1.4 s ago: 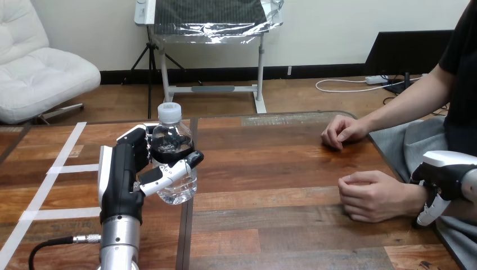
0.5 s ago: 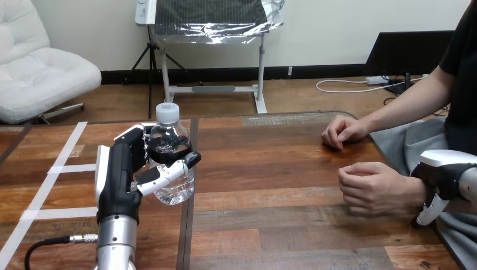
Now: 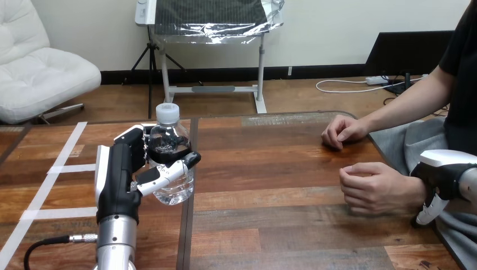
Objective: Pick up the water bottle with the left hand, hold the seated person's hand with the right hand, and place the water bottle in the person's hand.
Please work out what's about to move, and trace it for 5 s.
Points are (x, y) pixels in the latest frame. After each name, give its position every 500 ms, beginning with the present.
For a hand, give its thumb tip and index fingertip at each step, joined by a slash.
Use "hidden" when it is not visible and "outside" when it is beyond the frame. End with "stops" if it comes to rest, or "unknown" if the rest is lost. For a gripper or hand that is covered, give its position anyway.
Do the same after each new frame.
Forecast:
clear plastic water bottle: (171, 157) (170, 157) (170, 157) (170, 157) (171, 157) (172, 157) (177, 155) (187, 148) (202, 141) (214, 135) (223, 130)
left robot hand: (198, 156)/(168, 131) (197, 156)/(167, 131) (197, 156)/(167, 131) (197, 156)/(167, 131) (198, 156)/(168, 131) (200, 157)/(170, 131) (204, 155)/(176, 128) (214, 151)/(188, 121) (229, 145)/(203, 114) (241, 139)/(216, 108) (250, 134)/(225, 102)
right robot hand: (414, 223)/(416, 184) (409, 218)/(413, 180) (404, 214)/(410, 175) (399, 209)/(408, 170) (398, 204)/(408, 166) (397, 201)/(408, 163) (397, 197)/(408, 160) (395, 192)/(407, 154) (392, 185)/(404, 148) (384, 179)/(399, 141) (375, 175)/(391, 134)
person's nearer hand (right in image): (344, 169)/(341, 176) (343, 165)/(341, 173) (343, 162)/(340, 169) (343, 157)/(340, 164) (344, 151)/(341, 157) (344, 145)/(341, 152) (342, 141)/(339, 148) (340, 136)/(336, 143) (335, 133)/(330, 140) (325, 133)/(316, 142) (314, 131)/(300, 144)

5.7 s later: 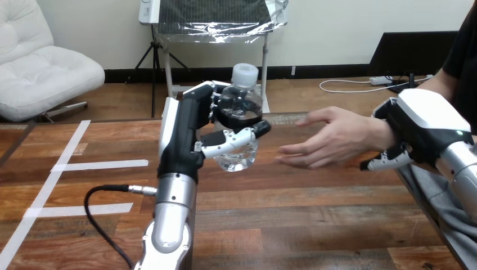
clear plastic water bottle: (239, 121) (251, 119) (265, 121) (276, 122) (282, 124) (287, 128) (293, 128) (299, 124) (304, 122) (313, 124) (328, 130)
left robot hand: (268, 125)/(241, 92) (280, 125)/(253, 91) (294, 127)/(267, 92) (306, 128)/(279, 92) (313, 130)/(285, 94) (317, 134)/(290, 100) (323, 135)/(295, 101) (330, 132)/(302, 97) (335, 130)/(307, 94) (341, 130)/(311, 89) (351, 130)/(314, 78)
right robot hand: (362, 166)/(378, 124) (354, 160)/(369, 118) (347, 160)/(361, 117) (342, 161)/(355, 117) (341, 164)/(353, 118) (342, 168)/(353, 122) (345, 170)/(355, 124) (349, 167)/(360, 122) (356, 165)/(363, 119) (364, 165)/(365, 115) (368, 168)/(367, 107)
person's nearer hand (right in image): (296, 124)/(279, 150) (288, 119)/(272, 154) (286, 117)/(265, 161) (285, 118)/(258, 164) (285, 123)/(254, 163) (287, 129)/(260, 163) (292, 131)/(269, 163) (298, 128)/(274, 159) (303, 126)/(278, 157) (309, 128)/(286, 157) (319, 134)/(297, 160)

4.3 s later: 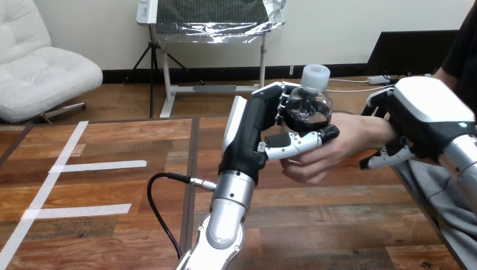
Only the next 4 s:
clear plastic water bottle: (306, 122) (322, 127) (338, 133) (351, 145) (359, 161) (363, 163) (367, 166) stops
left robot hand: (337, 131)/(309, 93) (347, 130)/(312, 82) (358, 130)/(316, 71) (362, 127)/(317, 63) (353, 123)/(313, 60) (337, 121)/(304, 62) (321, 119)/(295, 64) (289, 134)/(275, 86) (261, 152)/(244, 104)
right robot hand: (362, 164)/(364, 118) (367, 167)/(366, 110) (371, 170)/(368, 102) (372, 169)/(366, 94) (366, 155)/(361, 84) (358, 135)/(356, 71) (351, 114)/(352, 58) (334, 103)/(332, 51) (308, 119)/(305, 66)
person's nearer hand (right in image): (306, 125)/(281, 156) (315, 131)/(293, 159) (325, 137)/(304, 162) (336, 150)/(319, 168) (345, 163)/(332, 174) (350, 163)/(337, 174) (356, 164)/(342, 174) stops

